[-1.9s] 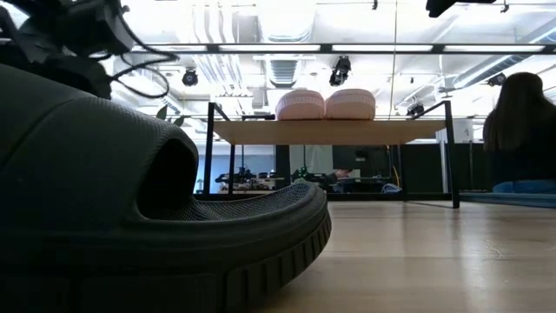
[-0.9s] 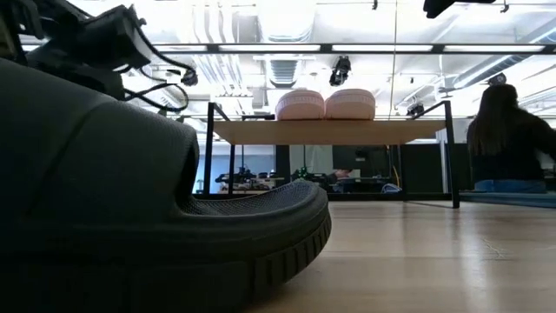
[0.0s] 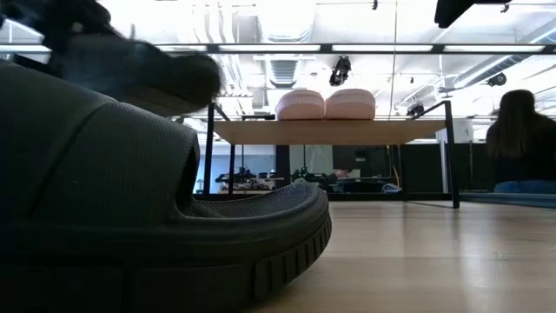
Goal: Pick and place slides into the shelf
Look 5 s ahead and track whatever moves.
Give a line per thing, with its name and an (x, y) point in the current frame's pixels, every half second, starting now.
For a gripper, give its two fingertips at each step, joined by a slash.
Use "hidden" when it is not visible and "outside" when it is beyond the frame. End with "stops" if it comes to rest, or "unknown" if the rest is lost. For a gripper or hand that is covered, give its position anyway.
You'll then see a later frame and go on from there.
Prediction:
black slide: (122, 78) (182, 143) (243, 158) (263, 165) (236, 169) (227, 183) (231, 185) (239, 185) (259, 185) (278, 184) (282, 184)
black slide: (129, 203) (129, 203) (129, 203) (129, 203) (129, 203) (129, 203) (129, 203) (132, 203) (141, 203) (150, 202) (152, 202)
robot's left gripper: (137, 57)/(137, 57) (174, 107)/(175, 106) (236, 116)/(237, 114) (249, 126)/(256, 101) (212, 16)/outside (175, 89)/(183, 60) (142, 115)/(143, 114) (154, 162)/(154, 162) (129, 191)/(128, 191) (87, 144)/(85, 143) (63, 170)/(62, 168)
robot's right gripper: (440, 25)/(443, 28) (442, 28)/(445, 31) (445, 29)/(448, 32) (445, 29)/(448, 32) (445, 29)/(448, 32) (443, 31)/(446, 33) (454, 24)/(454, 24) (455, 35)/(455, 35) (464, 19)/(464, 19) (491, 13)/(491, 13) (520, 17)/(520, 17)

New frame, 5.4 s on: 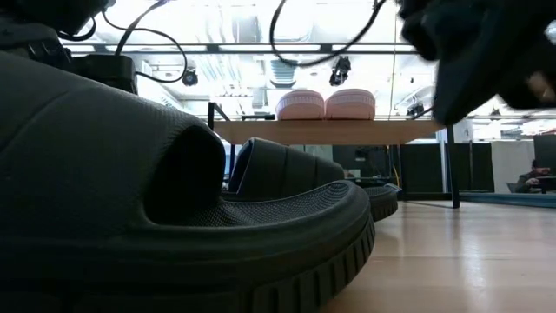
black slide: (282, 184) (275, 186) (268, 188) (263, 190) (262, 190) (269, 190) (297, 188) (308, 188) stops
robot's left gripper: (91, 172)/(90, 170) (74, 197)/(74, 196) (146, 174)/(146, 172) (207, 176)/(207, 173) (200, 178)/(200, 176) (222, 192)/(222, 192) (267, 192)/(267, 191) (239, 108)/(239, 107) (209, 61)/(208, 59) (292, 93)/(292, 93) (337, 143)/(337, 143)
robot's right gripper: (439, 125)/(439, 125) (343, 201)/(343, 201) (342, 159)/(342, 159) (363, 109)/(363, 109) (377, 111)/(377, 111) (412, 100)/(412, 100) (432, 99)/(432, 99) (440, 96)/(440, 96) (486, 83)/(486, 83) (509, 80)/(509, 80) outside

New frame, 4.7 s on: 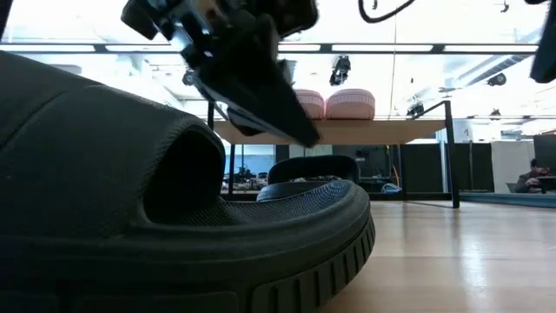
black slide: (308, 188) (308, 188) (308, 188) (301, 188) (296, 189) stops
wooden shelf with black frame: (332, 146) (332, 146) (332, 146) (331, 147) (330, 147) (330, 147) (330, 147) (330, 147) (333, 147) (337, 145) (344, 143)
robot's left gripper: (323, 111)/(323, 111) (353, 150)/(353, 150) (334, 182)/(334, 182) (324, 180)/(324, 180) (313, 105)/(313, 105) (226, 73)/(226, 73) (195, 107)/(195, 107) (205, 146)/(205, 146) (225, 157)/(225, 157) (223, 128)/(223, 128) (188, 127)/(188, 127)
robot's right gripper: (546, 79)/(546, 79) outside outside outside outside outside outside outside outside outside (539, 91)/(539, 91)

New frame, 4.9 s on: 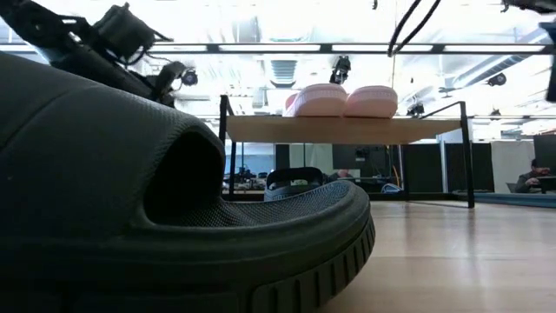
black slide: (152, 202) (152, 202) (152, 202) (152, 202) (152, 202) (152, 202) (152, 202) (152, 202) (152, 202) (152, 202) (211, 205)
wooden shelf with black frame: (344, 143) (344, 143) (344, 143) (344, 143) (337, 144) (334, 144) stops
robot's left gripper: (189, 137)/(189, 137) (186, 118)/(186, 118) (189, 128)/(189, 128) (190, 127)/(190, 127) (190, 127)/(190, 127) (190, 129)/(190, 129) (155, 61)/(155, 61) (47, 70)/(48, 69) outside outside outside
robot's right gripper: (554, 99)/(554, 99) (509, 106)/(509, 106) (495, 105)/(495, 105) (469, 113)/(469, 113) (452, 120)/(452, 120) (461, 108)/(461, 108) (489, 83)/(489, 83) outside outside outside outside

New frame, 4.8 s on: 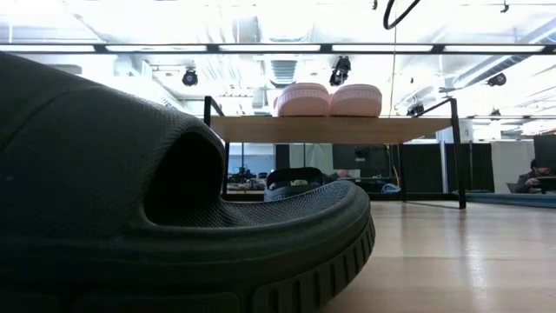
black slide: (152, 202) (299, 209) (383, 214) (374, 217) (366, 220) (361, 222) (361, 222) (413, 220) (465, 217) stops
robot's left gripper: outside (37, 164)/(37, 164) (108, 181)/(108, 181) (126, 184)/(126, 184) (171, 170)/(171, 170) (137, 213)/(137, 213) (103, 178)/(103, 178) (206, 201)/(206, 201) (291, 188)/(290, 188) (103, 194)/(103, 194) (21, 141)/(21, 141)
robot's right gripper: outside outside outside outside outside outside outside outside outside outside outside/(532, 19)

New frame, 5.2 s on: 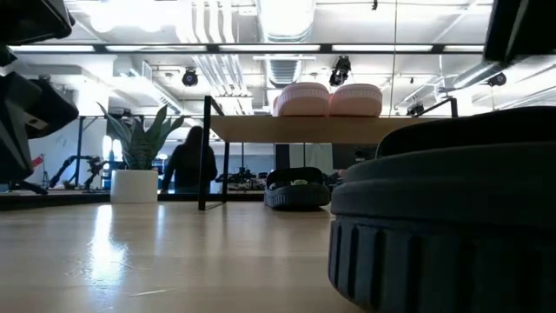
black slide: (465, 217) (460, 218) (460, 218) (460, 181) (460, 143) (463, 174) (456, 189) (453, 191) (453, 191) (449, 191) (434, 190)
robot's left gripper: (15, 148)/(14, 148) outside (11, 161)/(11, 161) (12, 163)/(12, 163) (45, 162)/(45, 162) (54, 162)/(54, 162) (58, 163)/(58, 163) (54, 164)/(54, 164) (55, 170)/(55, 170) (52, 164)/(52, 164) (51, 165)/(51, 165)
robot's right gripper: (520, 59)/(495, 64) (460, 73)/(454, 74) (489, 122)/(474, 108) (460, 149)/(459, 147) (425, 122)/(424, 122) (428, 158)/(426, 149) (434, 158)/(433, 141) (501, 137)/(501, 124) outside outside (484, 200)/(484, 200)

